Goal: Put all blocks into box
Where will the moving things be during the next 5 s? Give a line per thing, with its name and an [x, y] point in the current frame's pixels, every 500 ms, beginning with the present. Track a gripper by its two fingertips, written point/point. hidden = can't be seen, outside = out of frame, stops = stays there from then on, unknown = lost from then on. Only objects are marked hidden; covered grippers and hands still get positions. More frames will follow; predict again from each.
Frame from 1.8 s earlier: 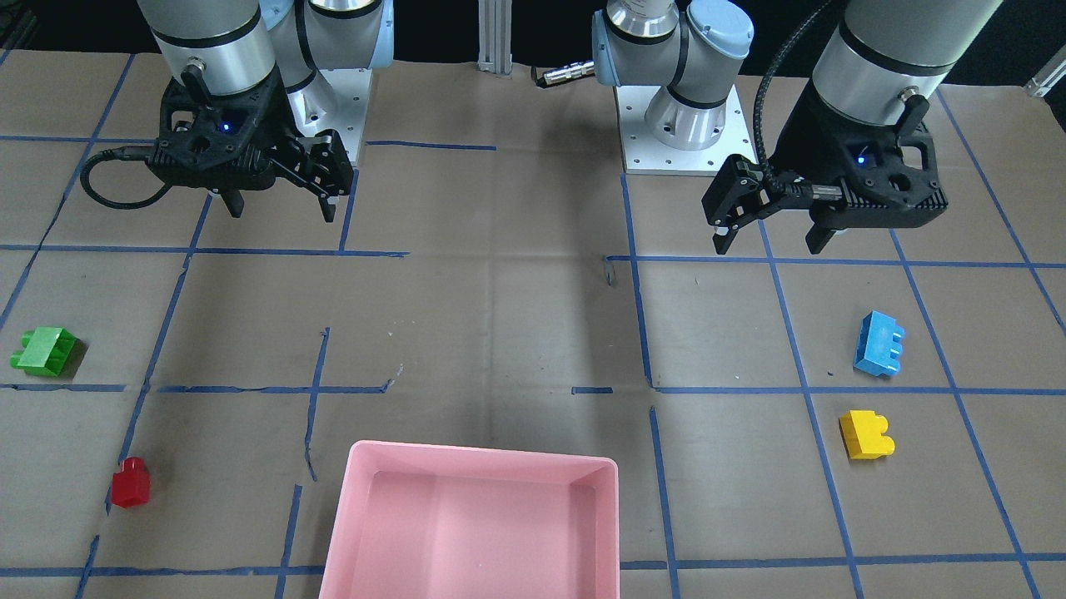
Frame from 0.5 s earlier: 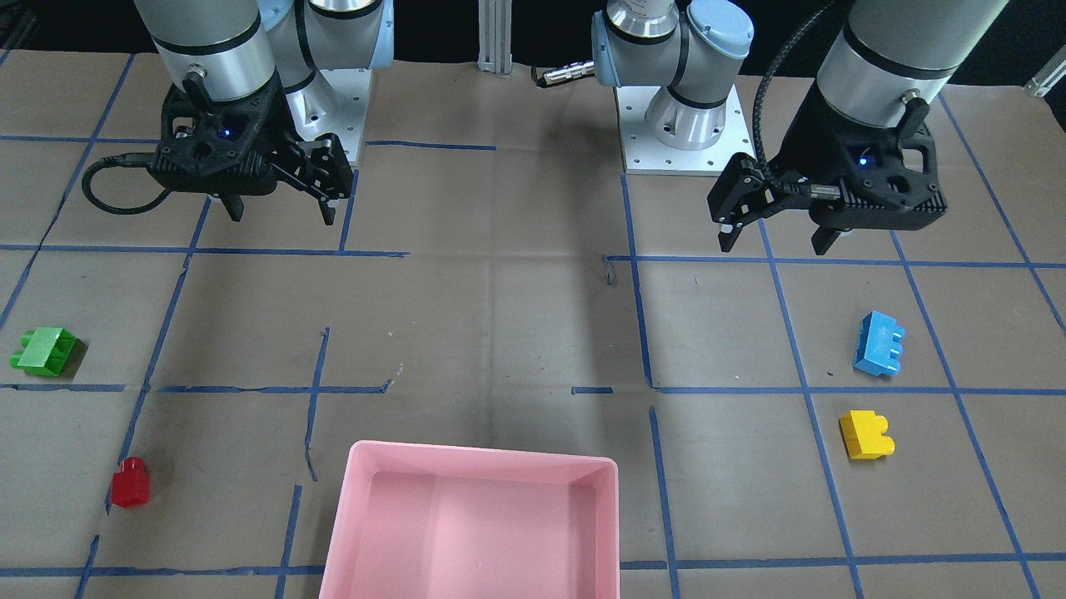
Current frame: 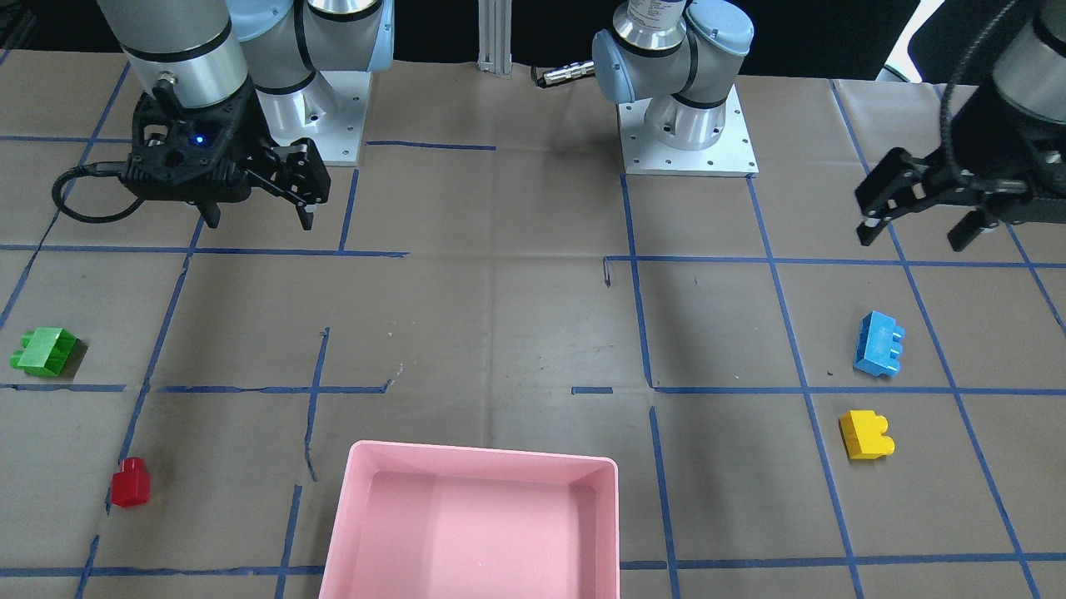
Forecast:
robot's left gripper: [942, 247]/[859, 241] [1051, 228]/[974, 207] [1034, 222]/[967, 192] [988, 250]/[924, 223] [945, 279]/[885, 256] [943, 314]/[883, 295] [924, 344]/[869, 325] [912, 361]/[857, 341] [907, 363]/[854, 342] [901, 363]/[853, 343] [898, 363]/[860, 347]
robot's right gripper: [306, 227]/[221, 225] [211, 238]/[120, 242] [84, 248]/outside [30, 271]/outside [19, 309]/outside [34, 336]/outside [47, 345]/outside [57, 351]/outside [68, 349]/[8, 346] stops

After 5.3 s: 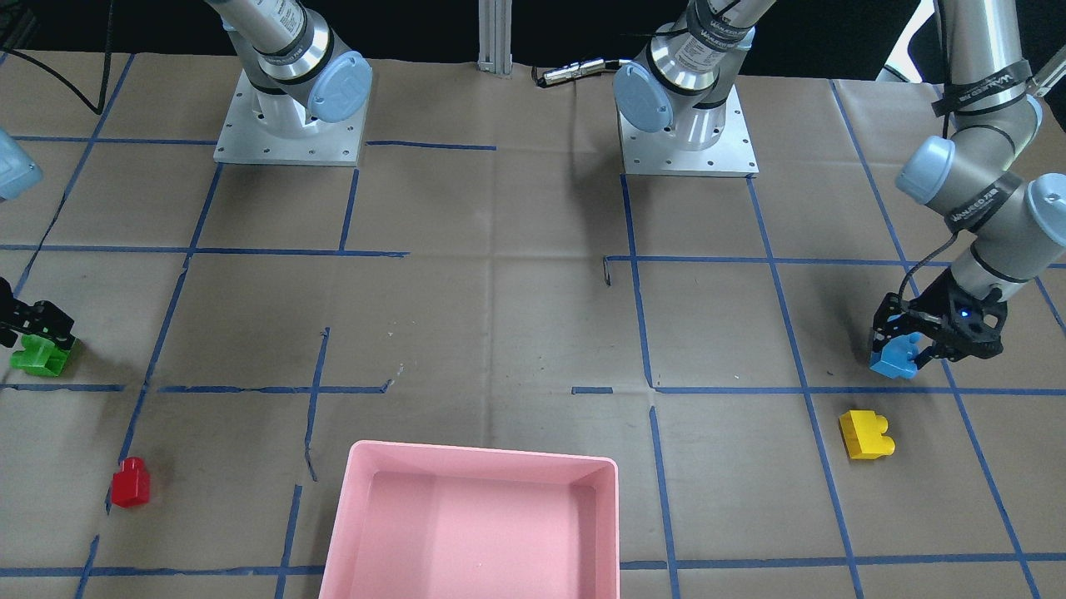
green block: [43, 353] [43, 353] [38, 354] [27, 352] [20, 351] hidden hidden hidden [325, 498] [382, 520] [466, 552]
blue block: [896, 351] [954, 354] [913, 373] [761, 453] [643, 513] [593, 536] [543, 558] [526, 566] stops
robot's left gripper: [911, 364]/[875, 349] [973, 371]/[931, 354] [933, 397]/[887, 388] [798, 464]/[750, 468] [647, 532]/[595, 545] [581, 570]/[531, 585] [579, 568]/[509, 590] [668, 552]/[589, 580] [823, 523]/[741, 539] [964, 477]/[885, 479] [993, 435]/[924, 433]
robot's right gripper: [68, 344]/[16, 341] [65, 347]/[12, 344] [63, 350]/[16, 348] [58, 349]/[18, 347] [26, 347]/outside outside outside [84, 420]/[30, 420] [288, 465]/[242, 456] [428, 519]/[382, 507] [463, 532]/[392, 514]

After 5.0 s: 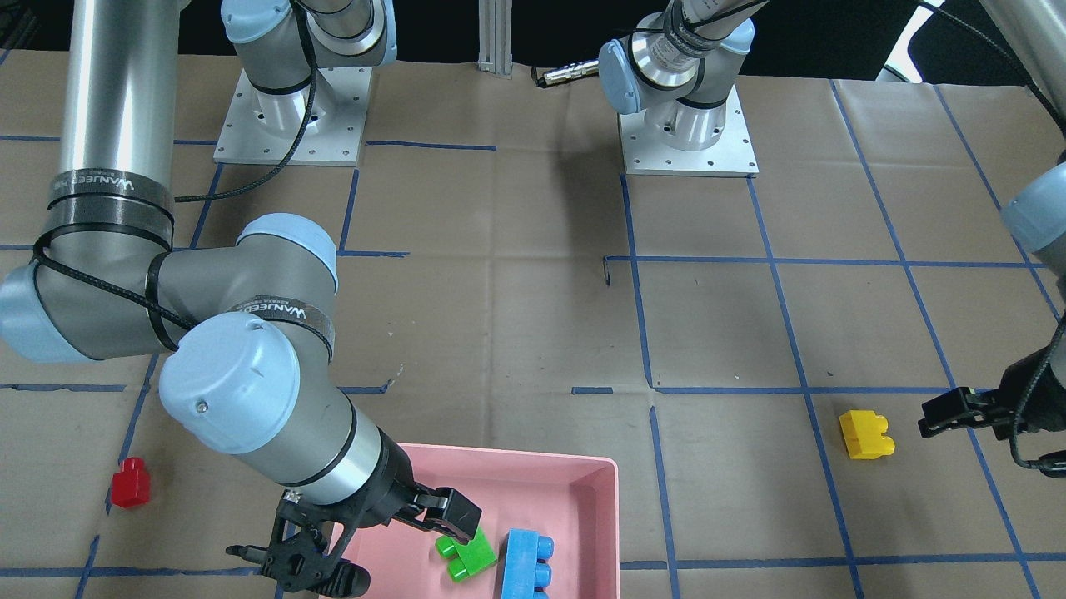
yellow block: [866, 434] [866, 434] [866, 434] [866, 434] [867, 435] [869, 436] [873, 438] [856, 462] [840, 486] [730, 521] [573, 561]
red block: [130, 483] [130, 483] [130, 483] [130, 483] [130, 483] [130, 483] [130, 483] [112, 484] [94, 485] [135, 464] [205, 431]
robot's left gripper: [993, 435]/[924, 433] [934, 427]/[872, 425] [905, 426]/[847, 421] [899, 430]/[841, 423] [894, 435]/[837, 427] [885, 438]/[839, 432] [888, 437]/[850, 432] [937, 436]/[893, 431] [902, 464]/[852, 465] [720, 515]/[669, 524] [603, 538]/[553, 550]
robot's right gripper: [463, 532]/[392, 514] [367, 512]/[287, 503] [177, 476]/[88, 479] [140, 471]/[56, 478] [155, 472]/[78, 482] [164, 474]/[91, 486] [168, 476]/[108, 486] [157, 483]/[130, 488] [122, 489]/[93, 494] [121, 449]/[91, 450] [222, 432]/[193, 428]

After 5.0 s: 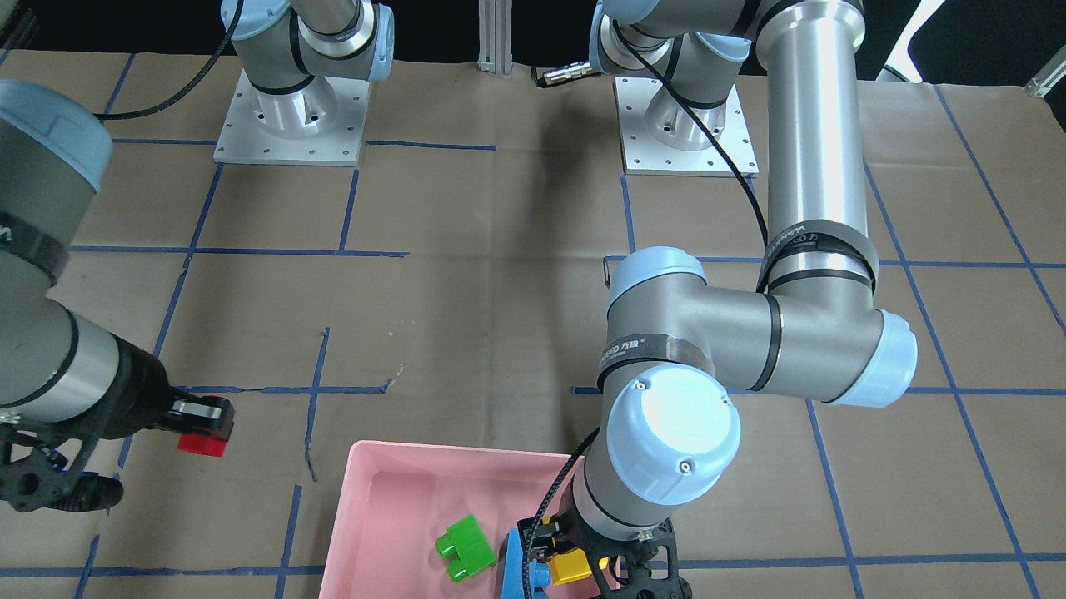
yellow block: [573, 561] [580, 579] [585, 591] stops
red block: [205, 431] [298, 431] [388, 456] [469, 517] [521, 542] stops
robot's left gripper: [603, 538]/[553, 550] [608, 546]/[537, 562] [752, 524]/[671, 539] [801, 426]/[720, 433] [794, 289]/[714, 291] [797, 248]/[715, 250] stops
robot's right gripper: [222, 432]/[193, 428] [321, 424]/[295, 415] [411, 464]/[387, 453] [475, 520]/[451, 509] [487, 525]/[424, 499] [411, 464]/[337, 451] [355, 331]/[268, 331] [350, 229]/[268, 231] [349, 202]/[270, 203] stops

